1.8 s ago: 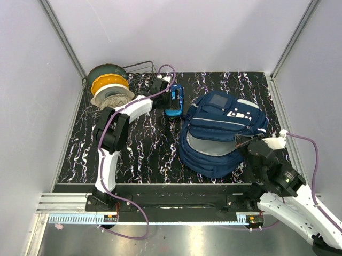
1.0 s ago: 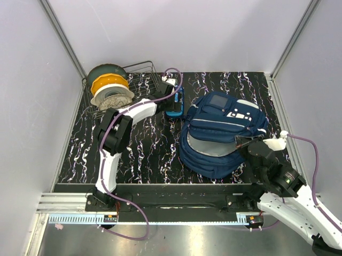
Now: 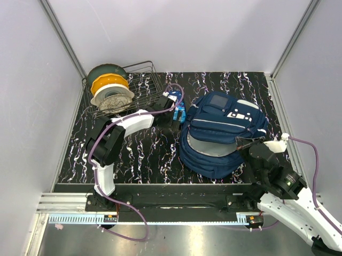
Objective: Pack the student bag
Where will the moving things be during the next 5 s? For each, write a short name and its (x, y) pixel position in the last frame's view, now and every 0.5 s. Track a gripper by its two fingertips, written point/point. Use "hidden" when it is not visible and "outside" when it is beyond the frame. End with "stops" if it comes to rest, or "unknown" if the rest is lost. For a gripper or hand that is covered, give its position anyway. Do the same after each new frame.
blue pencil case: (177, 107) (177, 108) (179, 106) (184, 107) (185, 107) (187, 107) (190, 108) (189, 112) (179, 126) (167, 137) (167, 139)
robot's left gripper: (162, 125)/(177, 128) (169, 116)/(184, 117) (171, 115)/(183, 114) (176, 113)/(177, 113) (171, 115)/(184, 115) (176, 115)/(188, 116) (184, 113)/(185, 113) (182, 117)/(183, 117) (170, 131)/(171, 131) (158, 141)/(159, 141) (156, 146)/(161, 147)
robot's right gripper: (237, 138)/(237, 138) (238, 138)/(238, 138) (238, 138)/(238, 138) (238, 139)/(238, 139) (238, 139)/(238, 139) (238, 139)/(238, 139) (237, 139)/(237, 139) (237, 140)/(237, 140) (237, 140)/(237, 140) (229, 136)/(229, 136) (227, 136)/(227, 136)

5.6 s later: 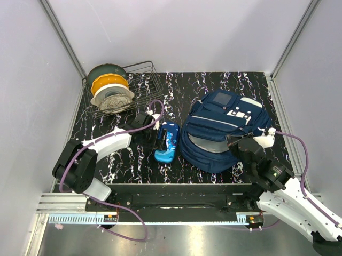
blue pencil case: (167, 142) (166, 142) (163, 142) (161, 142) (162, 142) (162, 142) (164, 141) (166, 140) (169, 139) (169, 136) (167, 133)
robot's left gripper: (153, 147)/(166, 149) (152, 146)/(167, 149) (150, 133)/(166, 133) (144, 133)/(160, 132) (143, 129)/(159, 130) (143, 140)/(158, 140) (154, 147)/(167, 146) (159, 145)/(170, 143) (164, 143)/(170, 141) (172, 145)/(174, 144) (165, 141)/(168, 141)
robot's right gripper: (227, 137)/(227, 137) (227, 136)/(227, 136) (214, 133)/(214, 133) (221, 135)/(221, 135) (229, 140)/(229, 140) (229, 142)/(229, 142) (223, 142)/(223, 142) (214, 145)/(214, 145) stops

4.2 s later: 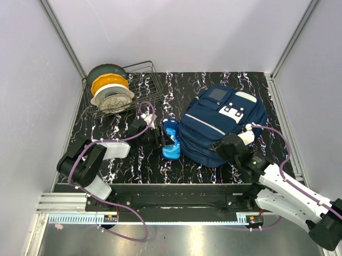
blue pencil case: (171, 139) (168, 135) (166, 129) (165, 124) (167, 134) (175, 161) (184, 166) (196, 153) (201, 142) (205, 136) (205, 133)
robot's left gripper: (166, 145)/(174, 143) (170, 145)/(172, 145) (164, 136)/(166, 136) (163, 132)/(166, 133) (166, 139)/(168, 141) (170, 168)/(170, 169) (181, 173)/(181, 174) (195, 156)/(196, 156) (200, 145)/(201, 144) (202, 141)/(204, 140) (198, 141)/(205, 139)
robot's right gripper: (214, 145)/(214, 145) (213, 144)/(213, 144) (214, 142)/(214, 142) (214, 141)/(214, 141) (216, 132)/(216, 132) (214, 126)/(214, 126) (213, 125)/(213, 125) (211, 126)/(211, 126) (214, 127)/(214, 127) stops

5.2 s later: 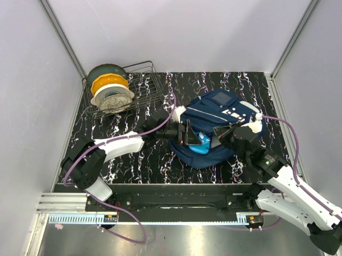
blue pencil case: (203, 134) (198, 138) (201, 141) (206, 141) (211, 134) (214, 130) (214, 130) (216, 128) (221, 125) (223, 123) hidden
navy backpack: (217, 127) (218, 127) (219, 128) (219, 128) (218, 127) (218, 127) (219, 127) (220, 127) (223, 125) stops
robot's left gripper: (193, 143)/(202, 143) (183, 147)/(194, 149) (184, 152)/(194, 154) (192, 149)/(195, 149) (198, 140)/(201, 139) (202, 130)/(204, 129) (194, 136)/(203, 133) (203, 141)/(208, 139) (210, 134)/(215, 133) (196, 142)/(205, 141) (174, 124)/(188, 126)
robot's right gripper: (215, 128)/(215, 128) (215, 129)/(215, 129) (214, 129)/(214, 129) (214, 129)/(214, 129) (214, 129)/(214, 129) (215, 129)/(215, 129) (216, 129)/(216, 129) (215, 130)/(215, 130) (216, 129)/(216, 129) (217, 129)/(217, 129) (205, 143)/(213, 151)

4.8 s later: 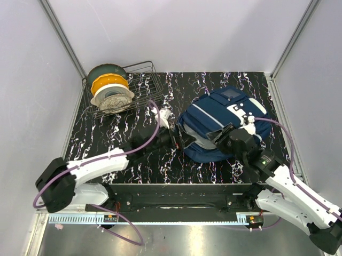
navy backpack: (224, 124) (223, 124) (222, 124) (222, 121) (221, 118) (221, 115) (223, 114) (221, 114) stops
robot's left gripper: (182, 136)/(195, 138) (172, 112)/(186, 114) (179, 118)/(191, 120) (183, 118)/(194, 120) (184, 117)/(192, 118) (186, 119)/(191, 119) (195, 150)/(198, 151) (181, 121)/(192, 126) (176, 107)/(188, 110) (177, 111)/(188, 115) (179, 119)/(181, 119)
robot's right gripper: (208, 134)/(213, 140) (219, 145)/(229, 160) (231, 146)/(239, 162) (222, 142)/(233, 157) (214, 140)/(225, 153) (212, 139)/(223, 149) (213, 132)/(227, 141) (223, 131)/(233, 145) (223, 129)/(231, 144) (222, 128)/(230, 143) (221, 128)/(230, 142)

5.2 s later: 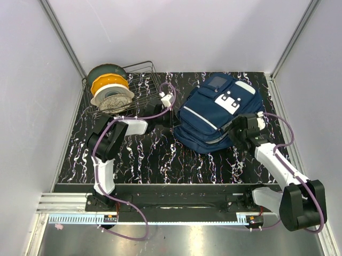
navy backpack: (218, 113) (206, 119) (201, 121) stops
robot's left gripper: (181, 124)/(181, 124) (198, 155)/(200, 156) (192, 154)/(202, 162) (167, 135)/(182, 140) (164, 132)/(177, 134) (170, 129)/(180, 129) (177, 126)/(178, 126) stops
robot's right gripper: (222, 127)/(231, 139) (230, 118)/(241, 132) (238, 119)/(250, 133) (223, 136)/(231, 146) (221, 139)/(227, 147) (221, 141)/(225, 148) (212, 149)/(217, 155) (190, 155)/(199, 159) (180, 149)/(188, 152) (183, 151)/(189, 153) (182, 149)/(186, 150)

